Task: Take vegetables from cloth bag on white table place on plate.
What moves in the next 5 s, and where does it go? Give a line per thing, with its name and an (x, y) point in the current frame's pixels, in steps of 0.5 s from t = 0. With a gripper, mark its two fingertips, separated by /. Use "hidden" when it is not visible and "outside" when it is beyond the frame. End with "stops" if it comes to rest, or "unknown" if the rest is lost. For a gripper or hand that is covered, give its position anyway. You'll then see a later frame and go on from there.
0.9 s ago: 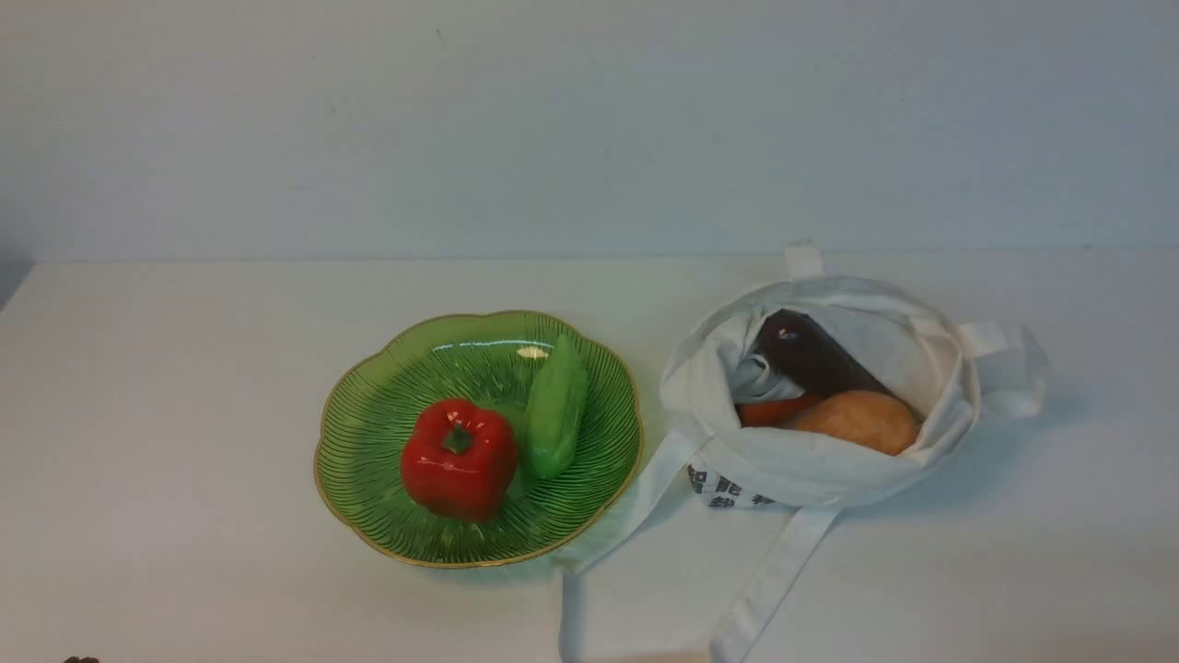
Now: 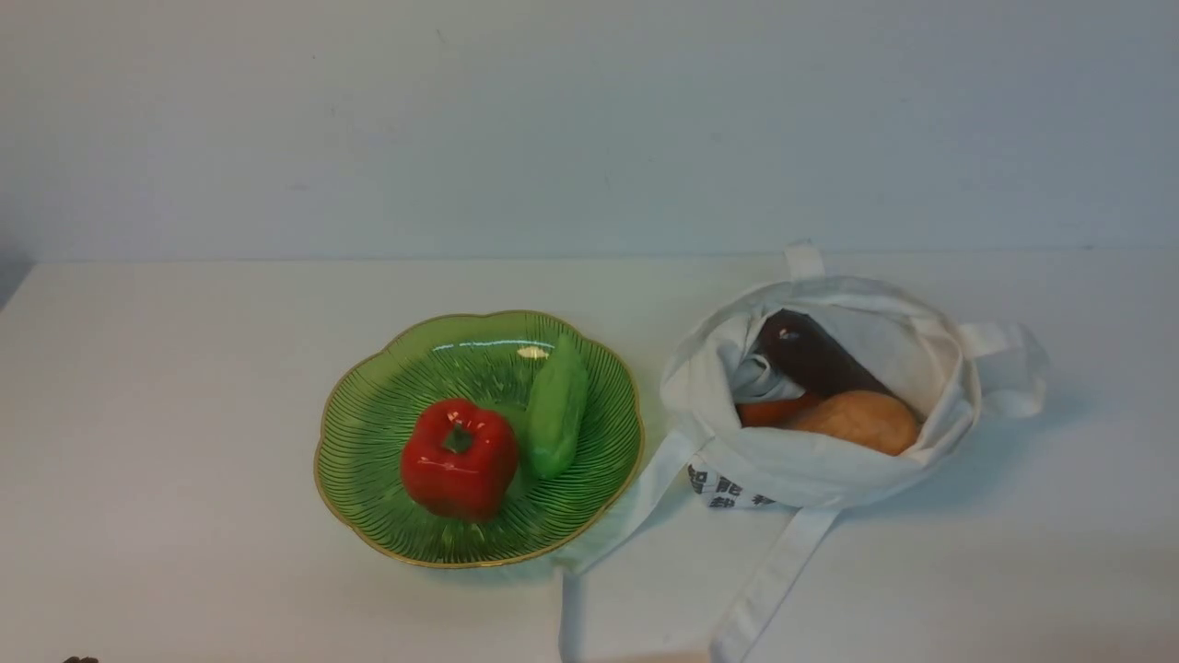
brown potato: (853, 425) (853, 425) (853, 425) (853, 425) (853, 425) (854, 425) (861, 423) (882, 322) (643, 421) (547, 488) (542, 492)
red bell pepper: (459, 459) (459, 459) (459, 459) (459, 459) (459, 459) (459, 459) (459, 459) (459, 459) (459, 459) (442, 451) (441, 422)
robot's right gripper: outside outside outside (1100, 312)/(1100, 312) (924, 322)/(932, 320) (834, 407)/(905, 378) (839, 429)/(894, 405) (866, 316)/(932, 294) (576, 345)/(630, 302) (525, 484)/(564, 435) (500, 456)/(550, 405)

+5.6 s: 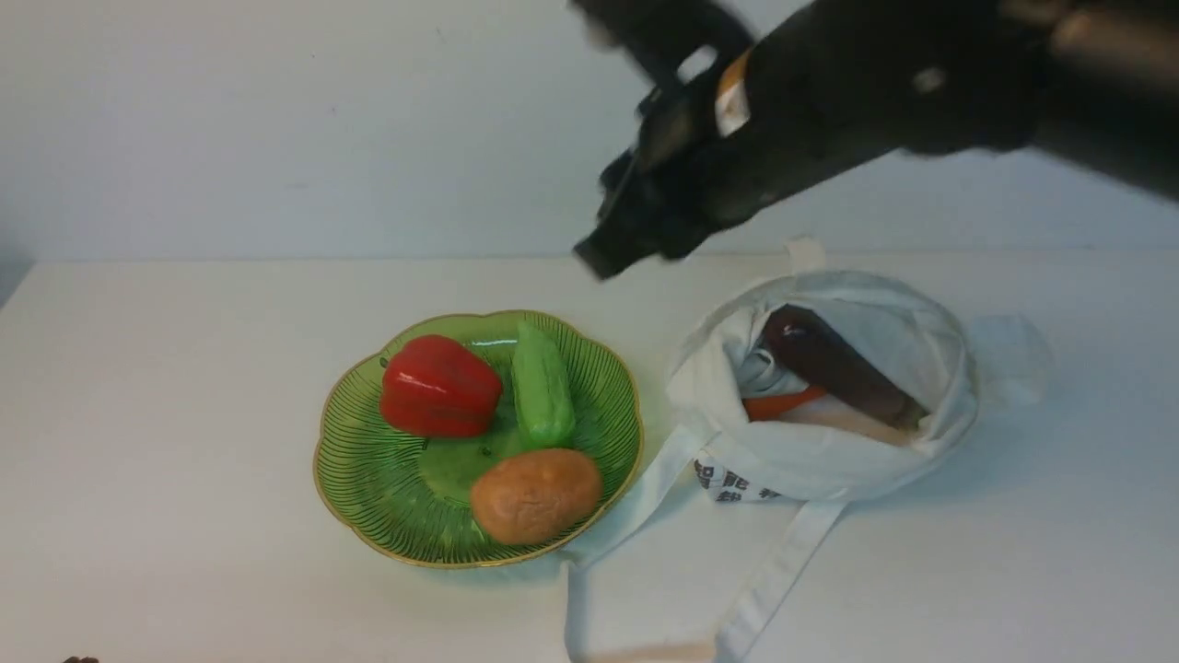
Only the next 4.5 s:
robot's right gripper: (613, 226)/(643, 201) outside outside outside outside outside outside stops

